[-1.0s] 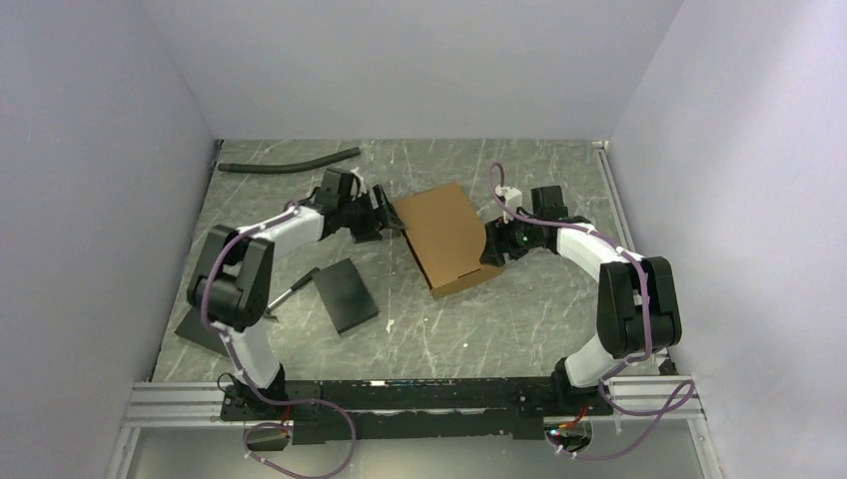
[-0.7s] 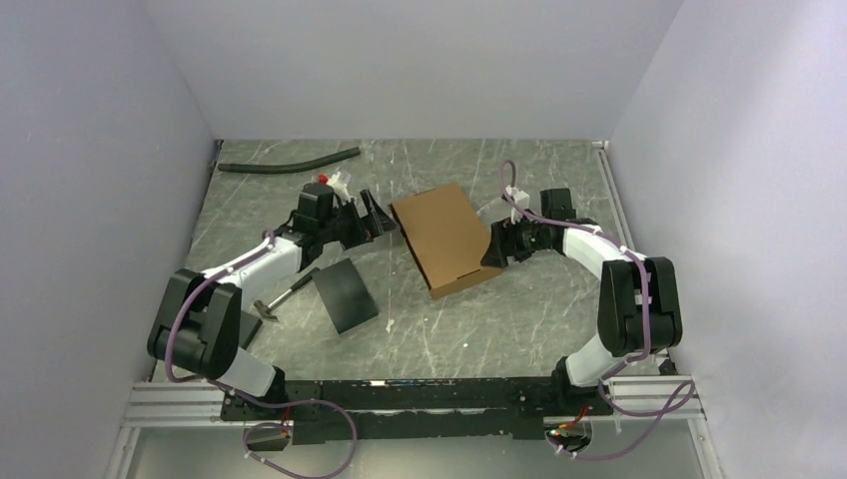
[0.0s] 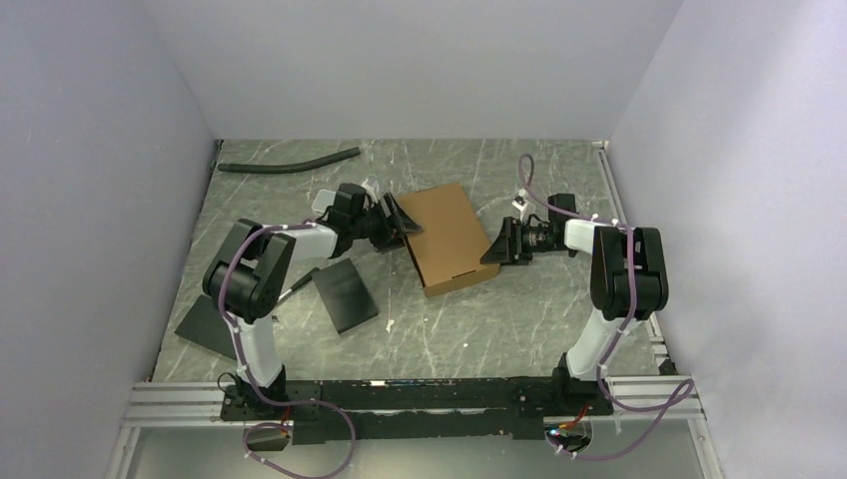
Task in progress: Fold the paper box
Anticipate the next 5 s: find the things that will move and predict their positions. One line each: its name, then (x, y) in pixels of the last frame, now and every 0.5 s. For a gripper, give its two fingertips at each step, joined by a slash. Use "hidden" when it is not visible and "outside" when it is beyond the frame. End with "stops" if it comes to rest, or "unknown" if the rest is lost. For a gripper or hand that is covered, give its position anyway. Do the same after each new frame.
brown cardboard box: (446, 238) (446, 238) (446, 238) (446, 238) (446, 234) (446, 226) (431, 206) (418, 195) (426, 225) (425, 232) (426, 233)
robot's left gripper: (405, 242)/(421, 230) (400, 241)/(415, 232) (390, 248)/(409, 233) (404, 252)/(421, 236) (414, 249)/(428, 232) (423, 239)/(433, 229) (397, 200)/(415, 199) (422, 192)/(435, 209) (431, 214)/(443, 246) (425, 234)/(439, 265) (426, 242)/(441, 273)
robot's right gripper: (481, 260)/(491, 263) (482, 260)/(491, 263) (484, 259)/(493, 262) (488, 259)/(494, 263) (490, 258)/(495, 263) (493, 256)/(498, 261) (502, 241)/(519, 234) (511, 238)/(531, 228) (517, 236)/(538, 227) (513, 244)/(518, 244) (493, 257)/(493, 257)

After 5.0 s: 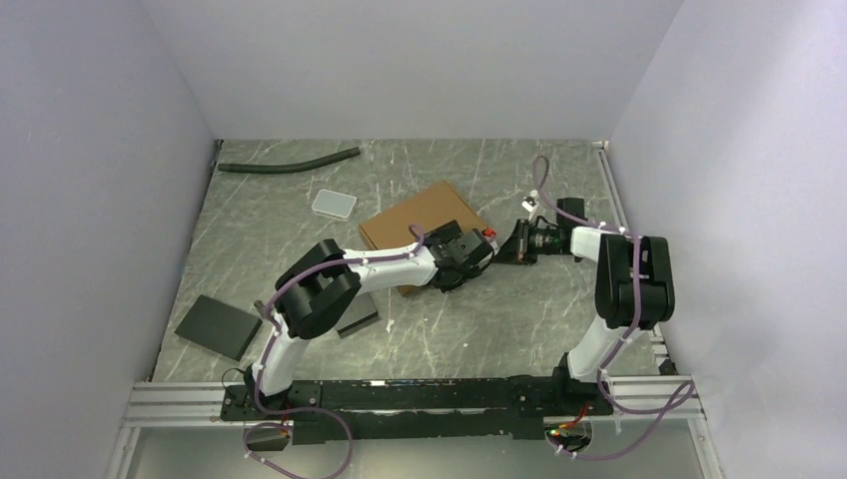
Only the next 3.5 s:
robot's left gripper: (426, 243)/(442, 273) (382, 205)/(414, 220) (379, 205)/(401, 206) (394, 226)/(413, 224) (376, 205)/(398, 204) (391, 246)/(411, 242) (391, 245)/(416, 243) (328, 206)/(360, 209)
robot's right gripper: (490, 259)/(490, 259) (477, 240)/(477, 240) (480, 232)/(480, 232) (481, 230)/(482, 230) (490, 240)/(494, 236) (470, 269)/(470, 269) (493, 243)/(494, 242) (556, 207)/(596, 195)

